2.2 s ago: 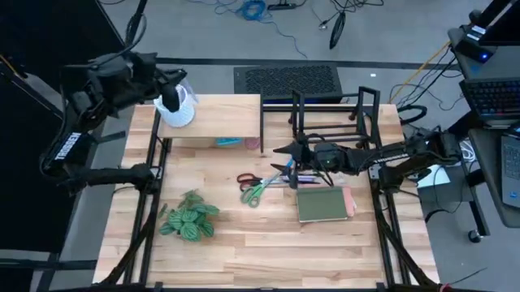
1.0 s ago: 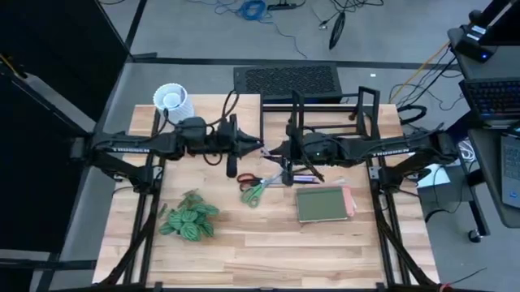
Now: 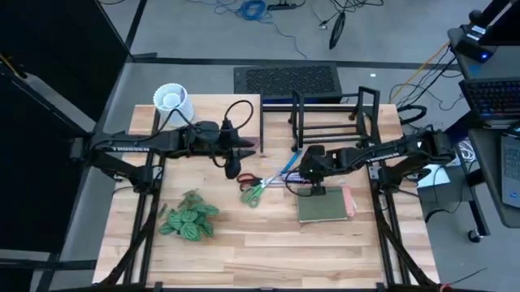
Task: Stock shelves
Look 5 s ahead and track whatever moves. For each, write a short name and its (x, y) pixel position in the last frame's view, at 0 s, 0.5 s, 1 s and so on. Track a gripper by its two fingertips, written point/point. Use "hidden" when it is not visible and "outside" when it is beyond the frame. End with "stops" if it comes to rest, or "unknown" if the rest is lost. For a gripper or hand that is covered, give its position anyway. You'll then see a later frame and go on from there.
left gripper: (256, 152)/(255, 144) (253, 143)/(251, 133) (218, 122)/(226, 105) (173, 105)/(182, 94) (168, 103)/(176, 95) (167, 104)/(175, 96) (168, 103)/(175, 97) (171, 102)/(177, 96) (172, 104)/(178, 97) (173, 105)/(180, 98) (175, 106)/(182, 100)
right gripper: (300, 178)/(301, 174) (295, 176)/(299, 165) (289, 175)/(295, 161) (286, 174)/(291, 162) (286, 174)/(291, 162) (286, 175)/(291, 164) (286, 175)/(291, 164) (284, 181)/(288, 169) stops

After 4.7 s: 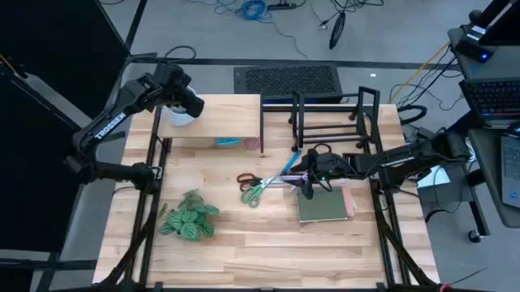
purple pen: hidden hidden hidden hidden hidden hidden hidden (216, 104) (266, 144) (288, 165) (293, 174)
left gripper: (173, 105)/(180, 99) (175, 106)/(182, 100) (175, 106)/(181, 101) (176, 106)/(180, 102) (176, 105)/(179, 102) (178, 99)/(181, 97) (190, 89)/(191, 86) (213, 100)/(213, 97) (267, 140)/(267, 137) (288, 163)/(289, 159) (290, 170)/(294, 165)
right gripper: (284, 181)/(288, 170) (284, 181)/(288, 170) (284, 181)/(288, 170) (284, 181)/(288, 170) (284, 181)/(288, 170) (284, 181)/(288, 170) (286, 181)/(289, 169) (293, 179)/(295, 164) (301, 176)/(301, 161) (307, 179)/(304, 163) (306, 181)/(303, 166)

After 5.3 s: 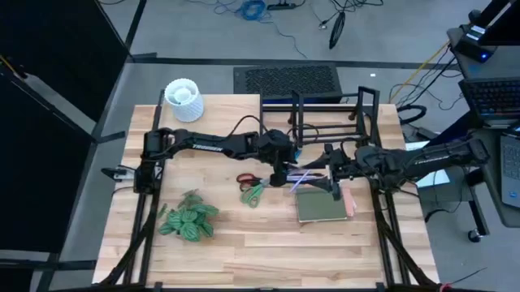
left gripper: (291, 171)/(297, 164) (269, 152)/(275, 146) (191, 108)/(199, 99) (178, 103)/(184, 92) (181, 104)/(186, 93) (183, 103)/(187, 94) (184, 101)/(187, 95) (184, 100)/(187, 96) (183, 97)/(186, 94) (181, 91)/(183, 88) (192, 89)/(192, 85)
right gripper: (305, 182)/(302, 167) (301, 181)/(299, 167) (296, 181)/(297, 166) (290, 183)/(292, 170) (288, 186)/(291, 172) (288, 186)/(291, 172) (288, 186)/(291, 172) (288, 186)/(291, 172) (288, 186)/(291, 172) (287, 181)/(289, 167) (277, 158)/(281, 142)

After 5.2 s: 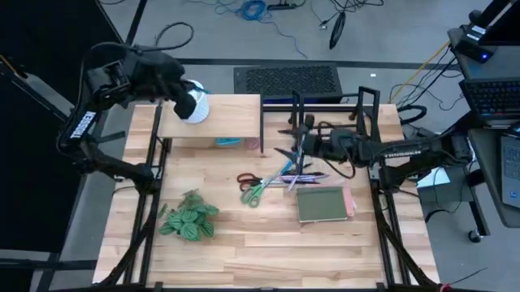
white pen holder: (190, 101) (190, 101) (190, 101) (190, 101) (190, 101) (190, 101) (190, 101) (190, 103) (201, 120) (214, 140) (227, 183)
blue pen: (201, 90) (228, 111) (256, 132) (281, 154) (300, 168) (305, 169) stops
left gripper: (196, 88)/(196, 84) (222, 109)/(223, 105) (249, 130)/(250, 126) (236, 133)/(240, 128) (225, 132)/(230, 127) (208, 119)/(217, 113) (180, 98)/(194, 92) (184, 104)/(191, 99) (195, 120)/(200, 117) (206, 140)/(211, 137) (222, 182)/(227, 180)
right gripper: (274, 148)/(277, 131) (269, 145)/(272, 134) (264, 141)/(267, 136) (286, 157)/(287, 154) (303, 170)/(304, 167) (303, 172)/(305, 165) (298, 174)/(301, 161) (297, 174)/(300, 161) (296, 175)/(299, 163) (296, 177)/(299, 165) (297, 200)/(300, 186)

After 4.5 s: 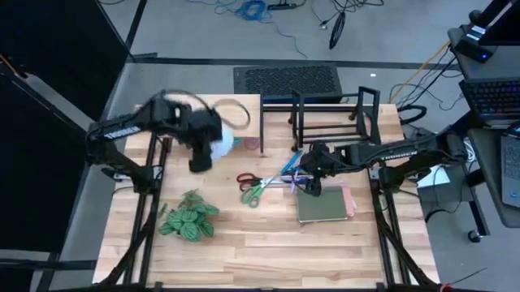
white pen holder: (214, 140) (227, 183) (225, 237) (207, 258) (193, 261) stops
left gripper: (206, 140)/(211, 137) (222, 182)/(227, 180) (221, 234)/(226, 234) (203, 254)/(208, 255) (188, 257)/(195, 259) (189, 251)/(201, 250) (199, 234)/(215, 226) (213, 210)/(231, 201) (225, 176)/(243, 176) (224, 152)/(247, 154) (226, 141)/(251, 142)
right gripper: (296, 177)/(299, 165) (297, 200)/(300, 186) (301, 234)/(306, 216) (305, 240)/(310, 222) (305, 242)/(311, 223) (302, 240)/(307, 221) (297, 234)/(300, 217) (293, 226)/(295, 209) (293, 217)/(297, 201) (294, 213)/(298, 198) (295, 211)/(299, 196)

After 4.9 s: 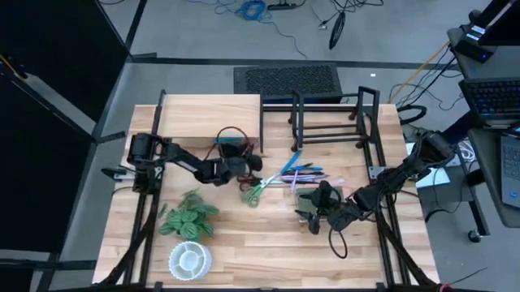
round pink container: (252, 142) (252, 142) (254, 154) (264, 174) (273, 184) stops
blue calculator: (227, 134) (227, 134) (227, 134) (227, 134) (227, 134) (227, 134) (227, 134) (227, 134) (227, 134) (235, 143) (243, 155)
green-handled scissors: (259, 190) (259, 190) (259, 190) (260, 196) (261, 206) stops
red and black scissors: (258, 182) (258, 182) (258, 182) (259, 185) (259, 190) stops
left gripper: (225, 142)/(251, 144) (228, 136)/(253, 138) (230, 147)/(255, 149) (240, 162)/(267, 170) (233, 164)/(260, 171) (210, 154)/(237, 151) (209, 147)/(236, 143) (209, 142)/(237, 139) (209, 140)/(238, 138) (214, 148)/(242, 148) (220, 158)/(247, 161)

